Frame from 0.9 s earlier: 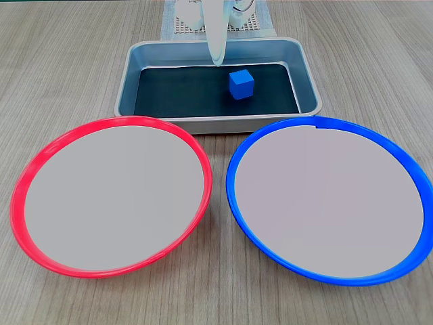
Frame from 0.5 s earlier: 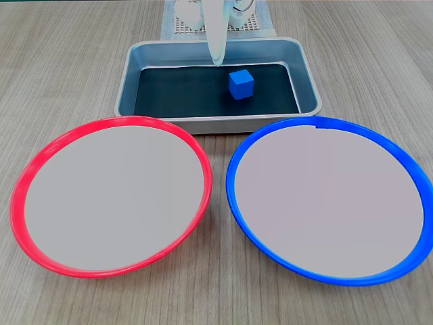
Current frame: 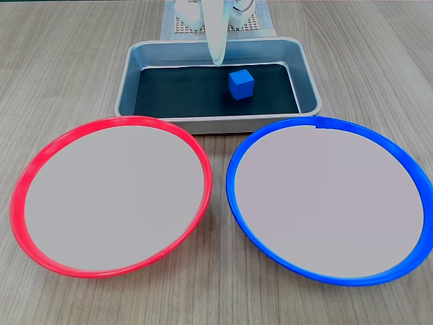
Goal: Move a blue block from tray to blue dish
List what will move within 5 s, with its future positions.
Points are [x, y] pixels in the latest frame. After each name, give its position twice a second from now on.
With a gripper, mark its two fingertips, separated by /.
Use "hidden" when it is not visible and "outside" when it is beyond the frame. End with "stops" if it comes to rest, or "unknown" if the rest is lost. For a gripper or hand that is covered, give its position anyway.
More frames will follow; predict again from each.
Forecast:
blue block: [241, 85] [241, 85] [241, 85] [241, 85] [243, 83] [263, 88] [314, 145] [324, 176] [333, 206] [340, 231] [340, 231]
white robot gripper: [216, 64]/[219, 64] [216, 64]/[219, 64] [197, 52]/[224, 53] [205, 72]/[246, 64] [223, 90]/[256, 81] [246, 96]/[276, 92] [287, 140]/[323, 140] [255, 114]/[280, 114] [224, 88]/[236, 88] [200, 68]/[203, 68] [205, 67]/[207, 67]

